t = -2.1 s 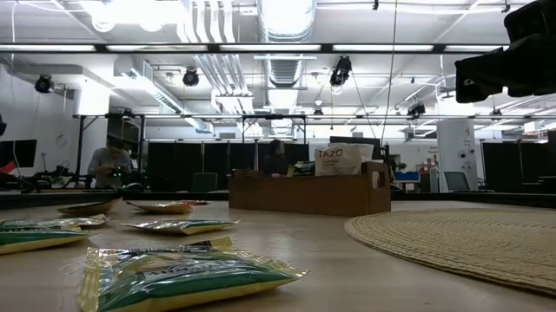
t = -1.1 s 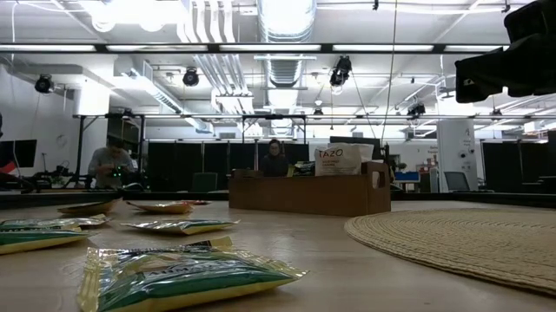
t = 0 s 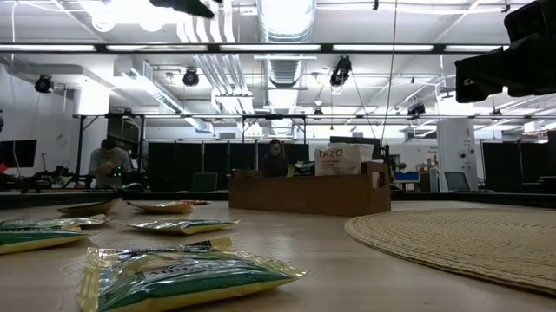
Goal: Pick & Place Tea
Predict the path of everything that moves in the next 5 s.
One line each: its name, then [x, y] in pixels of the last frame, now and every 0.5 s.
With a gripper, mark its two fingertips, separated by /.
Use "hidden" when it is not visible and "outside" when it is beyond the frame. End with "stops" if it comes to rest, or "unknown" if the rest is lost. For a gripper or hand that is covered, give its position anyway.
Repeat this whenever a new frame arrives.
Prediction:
robot's left gripper: [216, 15]/[225, 2] [221, 48]/[232, 45] [211, 112]/[216, 114] [195, 148]/[195, 149] [200, 142]/[197, 141] [200, 130]/[209, 118] [187, 122]/[201, 101] [168, 150]/[186, 138] [170, 190]/[188, 187] [174, 207]/[189, 208] [172, 217]/[186, 220]

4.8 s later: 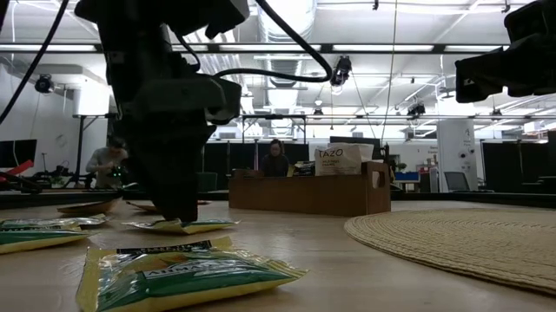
green and yellow tea packet: [181, 226] [175, 224] [157, 227] stops
robot's left gripper: [173, 216]/[189, 218] [179, 217]/[181, 218] [184, 207]/[184, 207] [190, 176]/[190, 176] [163, 185]/[144, 178] [160, 177]/[108, 176] [197, 189]/[157, 191] [205, 189]/[168, 191] [136, 187]/[134, 186] [145, 187]/[177, 173] [128, 188]/[155, 176]

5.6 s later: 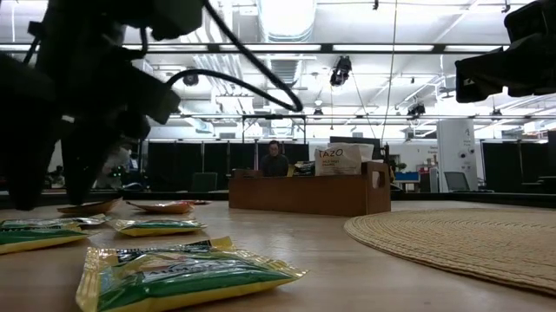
green and yellow tea packet: [54, 224] [54, 224] [57, 223] [63, 223] [72, 222] [89, 216] [116, 201] [209, 147] [273, 121] [293, 128] [294, 143]
robot's left gripper: [74, 200]/[24, 206] [94, 179]/[44, 184] [117, 186]/[76, 190] [116, 197]/[77, 203] [121, 213]/[87, 222] [111, 221]/[106, 222] [128, 191]/[128, 191] [217, 128]/[217, 128] [284, 103]/[284, 103] [289, 116]/[289, 116] [290, 135]/[290, 135]

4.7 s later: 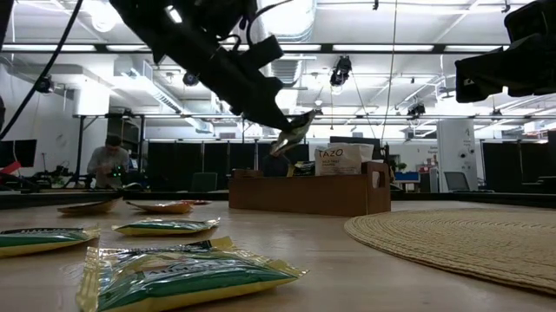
green and yellow tea packet: [294, 133] [295, 149] [294, 153] [296, 157] [295, 162] [294, 167] stops
robot's left gripper: [288, 123]/[288, 123] [292, 141]/[292, 141] [290, 144]/[290, 144] [291, 144]/[291, 144] [299, 147]/[299, 147] [288, 150]/[292, 156] [288, 146]/[292, 152] [288, 128]/[292, 132] [271, 118]/[274, 122] [236, 126]/[240, 126] [169, 131]/[162, 120]

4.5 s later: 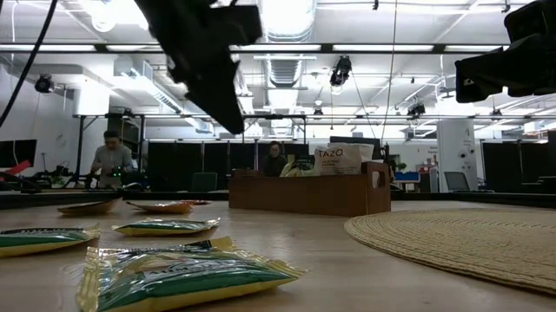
green and yellow tea packet: [166, 227] [166, 227] [166, 227] [166, 227] [166, 227] [166, 227] [167, 227] [165, 226] [153, 224] [172, 219] [203, 205]
robot's left gripper: [236, 126]/[240, 126] [169, 131]/[162, 120] [136, 172]/[137, 169] [164, 183]/[176, 181] [148, 200]/[158, 203] [151, 201]/[160, 204] [149, 208]/[157, 211] [147, 222]/[155, 228] [154, 224]/[155, 225] [163, 211]/[163, 211] [185, 169]/[185, 169]

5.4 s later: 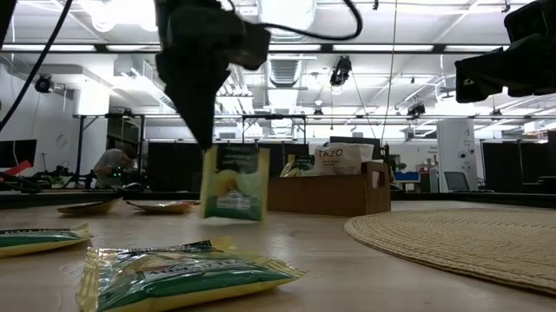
green and yellow tea packet: [235, 184] [238, 210] [239, 215] [239, 215] [239, 215] [239, 215] [239, 215] [239, 214] [244, 214] [255, 214] [255, 213]
robot's left gripper: [210, 143]/[210, 143] [227, 121]/[227, 121] [233, 129]/[238, 126] [223, 161]/[234, 157] [220, 187]/[235, 186] [217, 195]/[230, 196] [226, 197]/[237, 199] [216, 211]/[225, 214] [225, 212]/[225, 212] [235, 200]/[235, 200] [234, 198]/[234, 198]

